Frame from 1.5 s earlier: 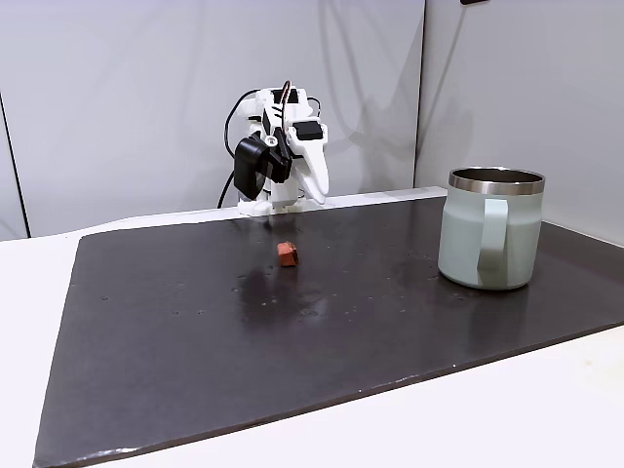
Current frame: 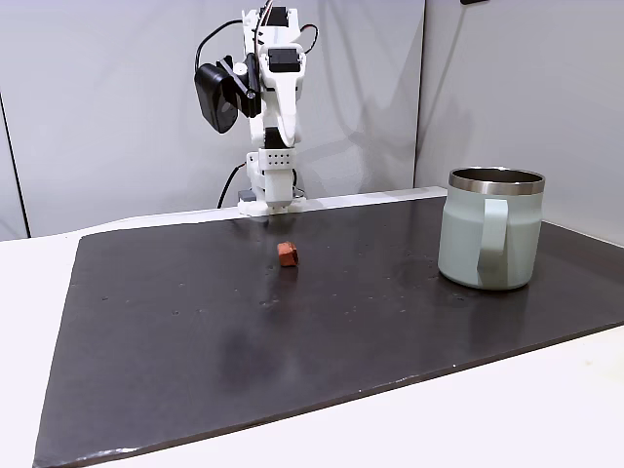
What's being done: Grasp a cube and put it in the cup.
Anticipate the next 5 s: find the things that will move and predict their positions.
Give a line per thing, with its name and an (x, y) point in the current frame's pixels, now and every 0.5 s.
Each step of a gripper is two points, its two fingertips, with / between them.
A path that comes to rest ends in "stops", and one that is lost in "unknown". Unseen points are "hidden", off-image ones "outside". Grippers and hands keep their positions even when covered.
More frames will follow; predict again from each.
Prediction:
small red-brown cube: (288, 254) (288, 254) (288, 254) (288, 255) (289, 255) (289, 255) (290, 257) (293, 259) (300, 258) (308, 235) (321, 139)
white robot gripper: (290, 146)/(289, 147) (294, 170)/(290, 163) (295, 182)/(291, 176) (295, 200)/(291, 193) (288, 231)/(286, 219) (282, 261)/(282, 244) (282, 274)/(282, 255) (286, 275)/(285, 258) (294, 272)/(292, 256) (302, 245)/(299, 234) (316, 147)/(311, 147)

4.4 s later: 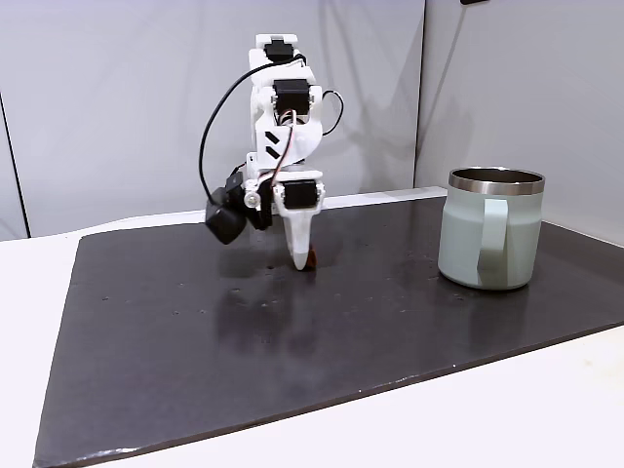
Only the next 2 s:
small red-brown cube: (306, 257) (315, 143) (347, 122) (410, 127) (473, 132)
white robot gripper: (300, 268)/(297, 254) (309, 152)/(305, 151) (343, 129)/(336, 131) (413, 131)/(400, 138) (483, 134)/(463, 144)

